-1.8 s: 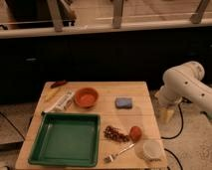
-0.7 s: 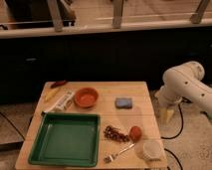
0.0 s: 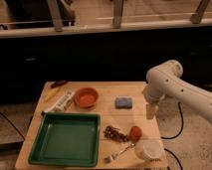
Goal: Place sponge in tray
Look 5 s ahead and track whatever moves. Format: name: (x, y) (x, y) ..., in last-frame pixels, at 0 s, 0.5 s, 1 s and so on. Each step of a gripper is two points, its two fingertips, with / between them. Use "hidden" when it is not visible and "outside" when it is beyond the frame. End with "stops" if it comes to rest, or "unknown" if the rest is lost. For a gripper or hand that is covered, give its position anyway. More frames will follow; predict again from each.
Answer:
robot's right gripper: (150, 119)/(144, 96) (143, 117)/(137, 95) (141, 116)/(134, 95) (138, 114)/(131, 94) (136, 113)/(128, 94) (133, 113)/(126, 94) (132, 112)/(125, 94) (131, 112)/(124, 94) (131, 112)/(124, 94) stops

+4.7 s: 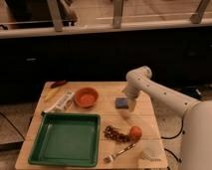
blue sponge: (124, 103) (124, 103) (124, 103) (123, 104) (125, 104) (126, 103) (125, 101) (124, 100) (122, 100) (118, 101) (114, 102)
robot's right gripper: (131, 112)/(123, 95) (130, 112)/(123, 97) (130, 112)/(123, 98) (128, 109)/(124, 102) (128, 106)/(126, 102) (128, 103)/(126, 101) (128, 101)/(126, 99) (126, 100)/(125, 98) (124, 100)/(123, 97) (120, 100)/(118, 98) (116, 100)/(115, 99)

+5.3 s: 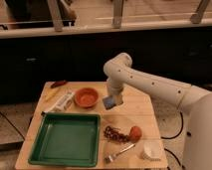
blue sponge: (111, 102) (107, 106) (102, 110) (96, 115) (91, 120) (87, 124) (85, 128) (82, 131) (79, 134) (77, 137) (76, 138)
robot's right gripper: (113, 101)/(112, 100) (108, 104)/(107, 102) (103, 108)/(101, 107) (96, 113)/(94, 112) (93, 117)/(89, 115) (91, 121)/(86, 119) (87, 125)/(83, 123) (83, 128)/(80, 127) (82, 131)/(77, 130) (80, 133)/(75, 132) (79, 135)/(72, 133)

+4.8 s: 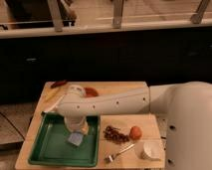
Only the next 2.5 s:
blue sponge: (76, 138) (75, 139) (72, 140) (71, 140) (70, 140) (69, 141)
robot's right gripper: (79, 135)/(73, 133) (80, 136)/(69, 134) (80, 137)/(68, 135) (80, 137)/(67, 135) (78, 137)/(67, 136) (80, 137)/(65, 136)

